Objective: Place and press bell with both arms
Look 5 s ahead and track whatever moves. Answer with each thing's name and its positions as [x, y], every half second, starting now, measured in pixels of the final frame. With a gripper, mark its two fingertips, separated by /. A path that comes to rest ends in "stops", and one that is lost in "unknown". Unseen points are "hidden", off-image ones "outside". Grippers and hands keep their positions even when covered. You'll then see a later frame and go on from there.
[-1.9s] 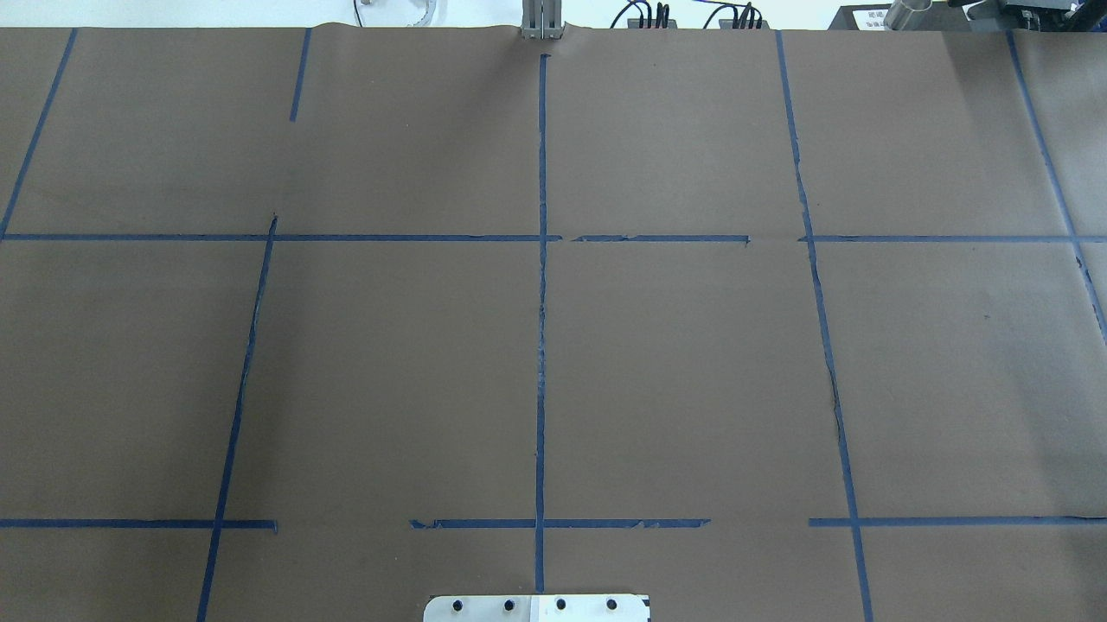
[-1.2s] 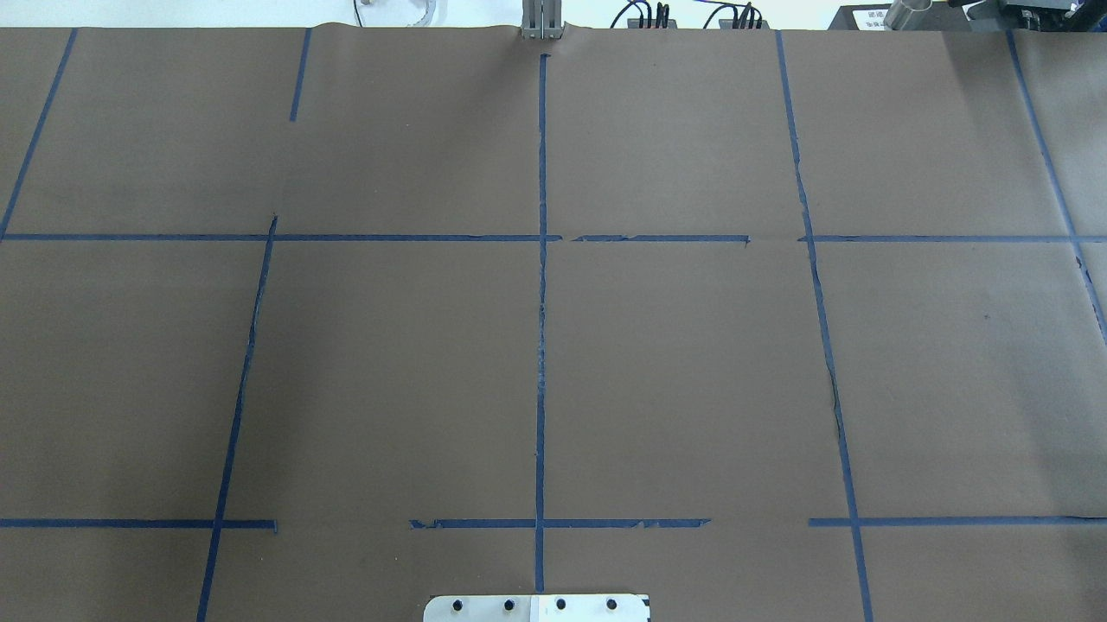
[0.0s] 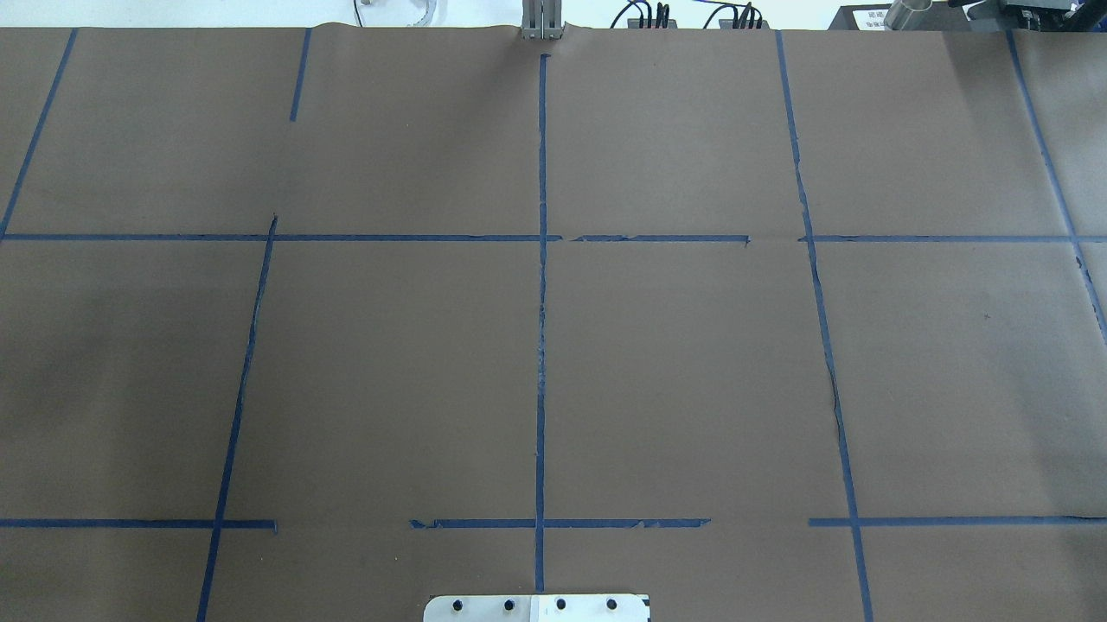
blue bell with cream button: hidden hidden hidden hidden hidden hidden hidden [17, 340] [157, 316] [332, 288] [477, 277]
robot's left gripper: outside outside outside outside outside outside outside outside/[21, 367] [130, 295]/[174, 298] [318, 297]/[365, 295] [466, 288]/[511, 281]

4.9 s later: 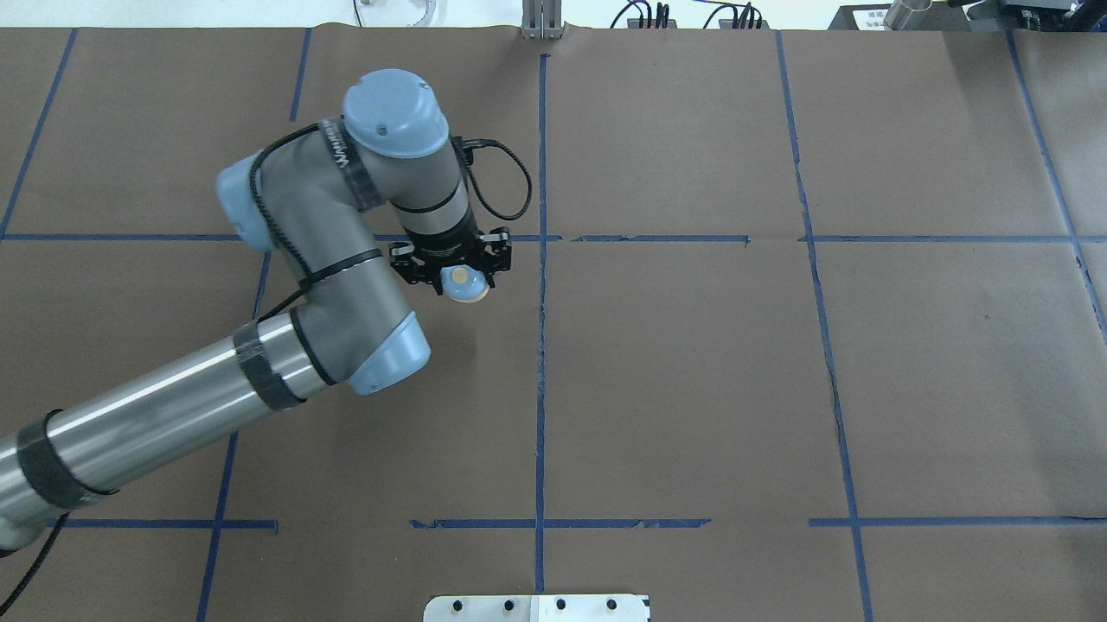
blue bell with cream button: [464, 280] [527, 265] [540, 264] stops
robot's left gripper: [443, 291]/[489, 285] [515, 274]/[558, 266] [520, 275]/[566, 267] [520, 273]/[580, 262] [493, 241]/[556, 232] [359, 234]/[427, 239] [157, 241]/[227, 258] outside outside outside outside
robot's right gripper: outside outside outside outside outside outside outside outside [950, 231]/[1013, 223] [716, 236]/[786, 228] [572, 227]/[621, 223]

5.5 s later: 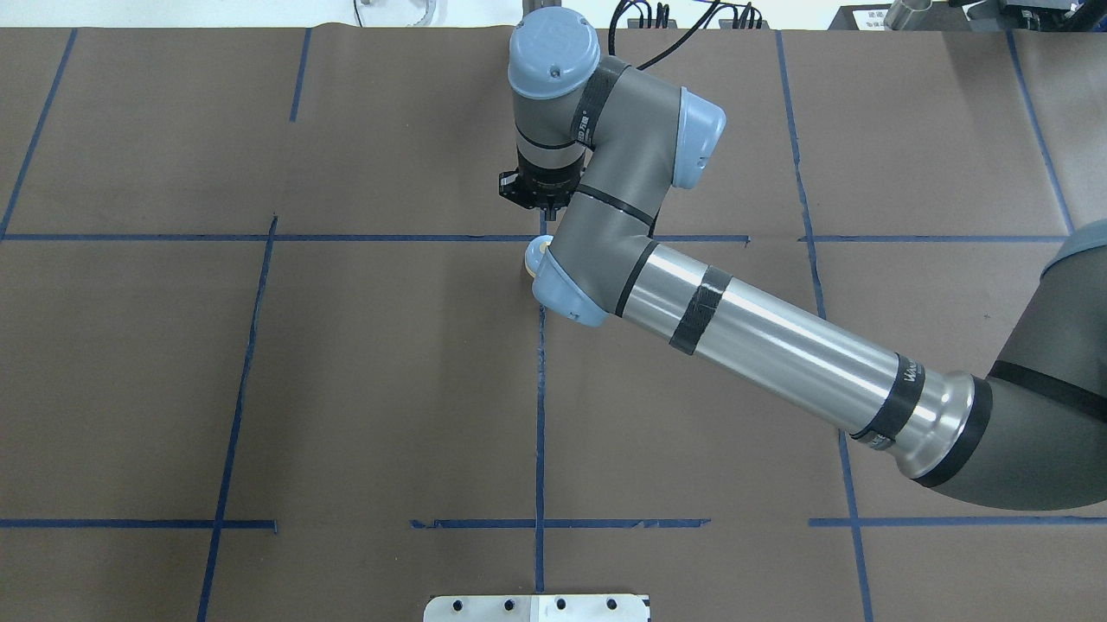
robot's right gripper: [550, 218]/[554, 218] [540, 231]/[540, 231] [543, 246]/[543, 246] [547, 251]/[547, 251] [550, 255]/[550, 255] [539, 225]/[541, 225] [606, 211]/[659, 210] [818, 199]/[884, 178] outside outside outside

